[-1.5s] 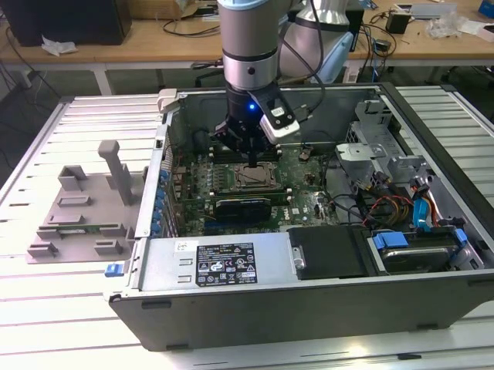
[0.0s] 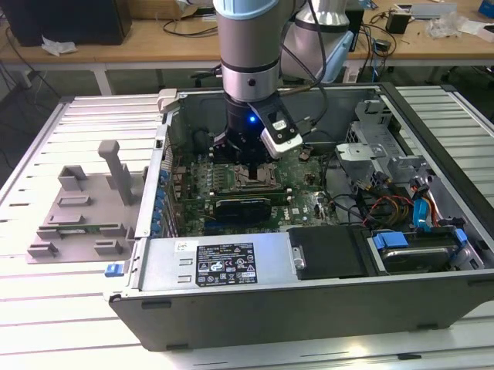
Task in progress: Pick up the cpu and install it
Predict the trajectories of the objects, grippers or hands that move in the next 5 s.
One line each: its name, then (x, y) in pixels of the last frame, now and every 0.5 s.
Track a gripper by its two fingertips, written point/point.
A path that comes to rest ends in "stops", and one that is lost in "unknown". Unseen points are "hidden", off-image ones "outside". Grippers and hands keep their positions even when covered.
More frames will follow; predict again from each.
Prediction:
gripper: (254, 178)/(253, 178) (252, 179)/(252, 179) (249, 180)/(249, 180) (243, 182)/(243, 182) (242, 184)/(242, 184) (242, 185)/(242, 185) (241, 186)/(241, 186) (240, 188)/(239, 188) stops

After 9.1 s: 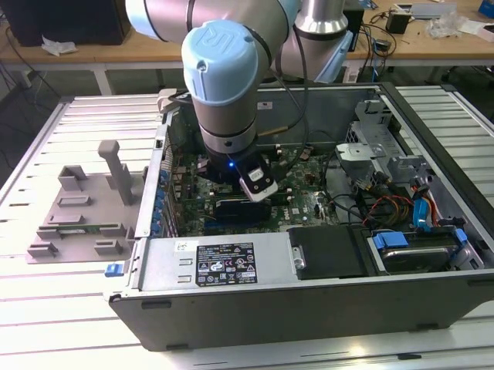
gripper: (237, 188)/(237, 188) (237, 189)/(237, 189) (237, 188)/(237, 188) (236, 187)/(236, 187) (235, 187)/(235, 187) (235, 186)/(235, 186) (235, 183)/(235, 183) (235, 190)/(235, 190) (246, 189)/(246, 189) (256, 186)/(256, 186) (255, 177)/(255, 177)

